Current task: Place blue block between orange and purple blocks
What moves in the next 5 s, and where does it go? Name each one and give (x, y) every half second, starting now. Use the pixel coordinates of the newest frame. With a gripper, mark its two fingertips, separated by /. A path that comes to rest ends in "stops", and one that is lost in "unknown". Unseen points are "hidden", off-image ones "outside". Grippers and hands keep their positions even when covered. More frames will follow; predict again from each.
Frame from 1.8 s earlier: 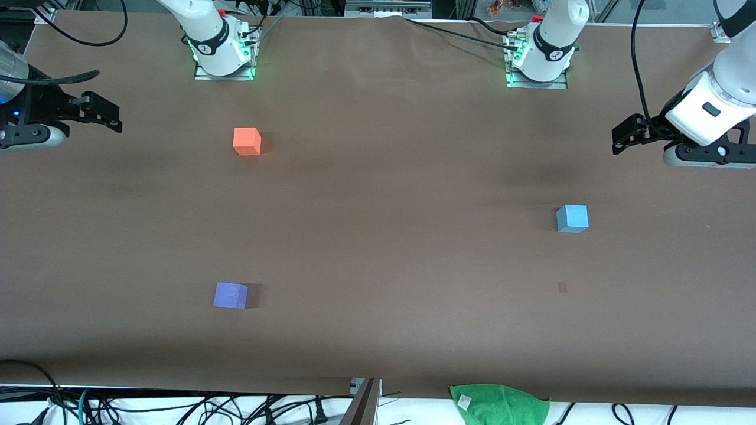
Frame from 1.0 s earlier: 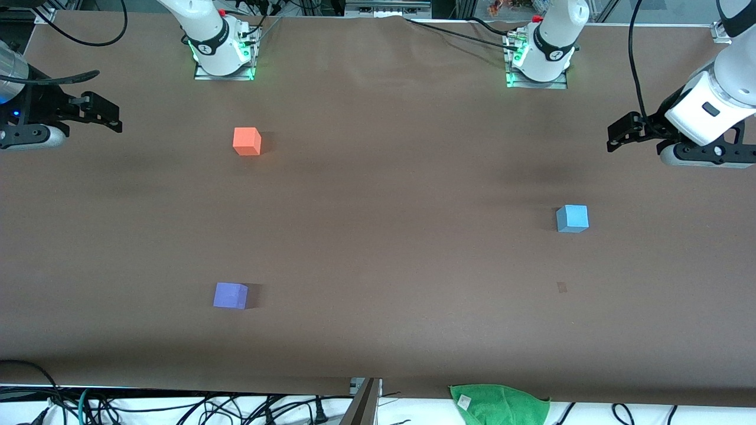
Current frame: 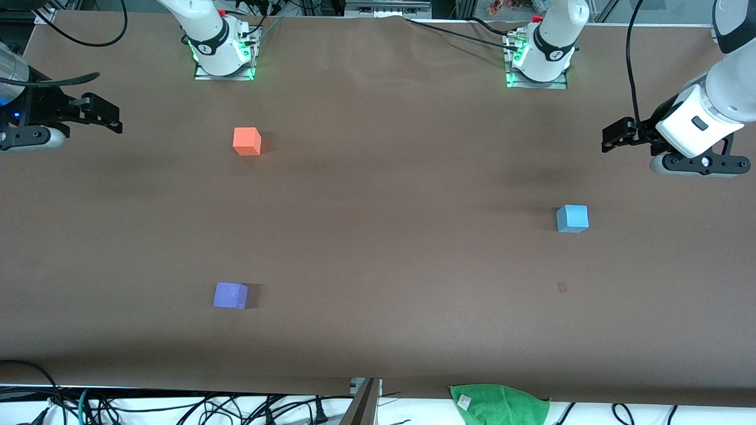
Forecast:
robot's left gripper: (605, 147)/(650, 150) (603, 147)/(647, 149) (593, 150)/(634, 151) (569, 188)/(606, 190) (561, 209)/(595, 212) (560, 214)/(592, 218) (556, 217)/(582, 220) (560, 216)/(580, 219) (476, 186)/(497, 190) (376, 184)/(395, 185) (371, 196)/(390, 197)

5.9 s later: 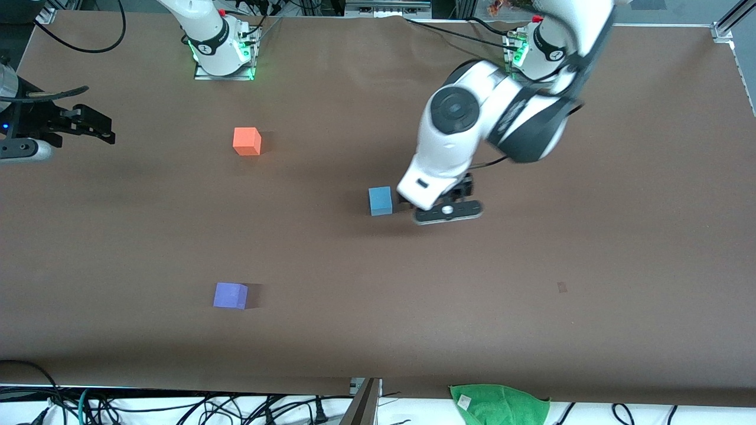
light blue block: (380, 201) (380, 201) (380, 201) (380, 201) (380, 201) (380, 201) (380, 201) (381, 201) (382, 203) (376, 209) (317, 221)
robot's left gripper: (413, 203)/(451, 198) (514, 197)/(558, 190) (586, 172)/(632, 175) (623, 153)/(670, 154) stops
robot's right gripper: (63, 142)/(111, 139) (83, 155)/(130, 151) (164, 173)/(208, 167) (277, 188)/(316, 185) (337, 194)/(370, 191) (354, 199)/(386, 196) (360, 196)/(391, 193) (364, 197)/(394, 194) (371, 198)/(391, 196) (373, 204)/(391, 202) (300, 217)/(320, 213)

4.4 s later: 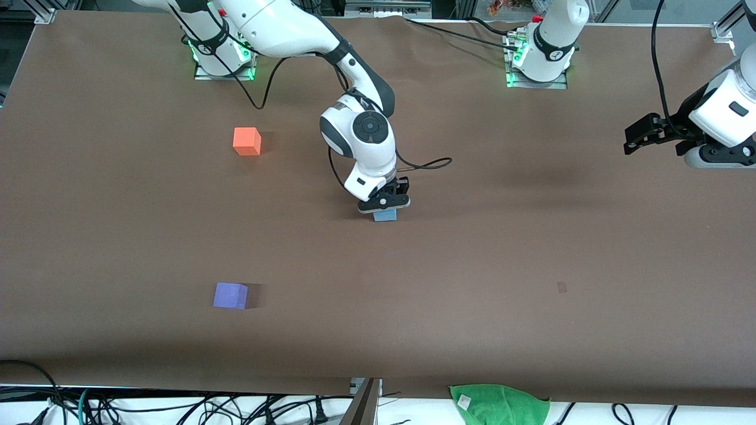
light blue block: (384, 208) (330, 220) (244, 227) (227, 225) (232, 218) (237, 213) stops
robot's left gripper: (627, 149)/(675, 150) (627, 151)/(675, 152) (625, 152)/(672, 153) (609, 150)/(656, 153) (608, 149)/(655, 153) stops
robot's right gripper: (374, 203)/(392, 200) (316, 214)/(336, 210) (225, 221)/(246, 217) (212, 217)/(232, 216) (221, 212)/(240, 212) (227, 208)/(245, 208) (224, 207)/(250, 206) (209, 207)/(243, 204) (149, 201)/(189, 194) (105, 170)/(149, 161) (82, 146)/(127, 137)

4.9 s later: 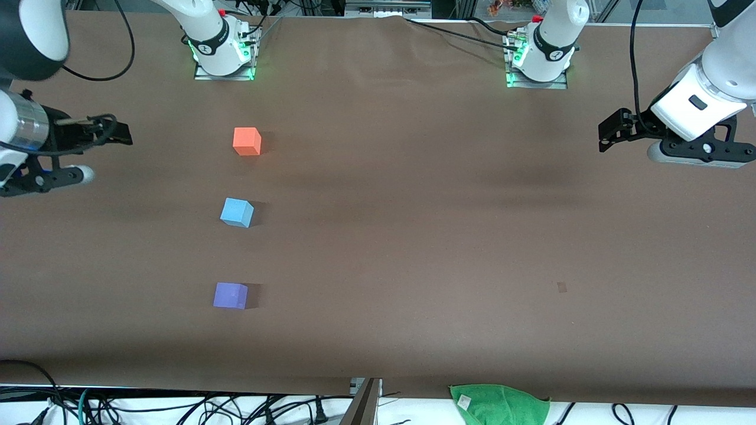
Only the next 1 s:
robot's right gripper: (84, 149)/(130, 140) (84, 142)/(130, 131) (41, 126)/(92, 118)

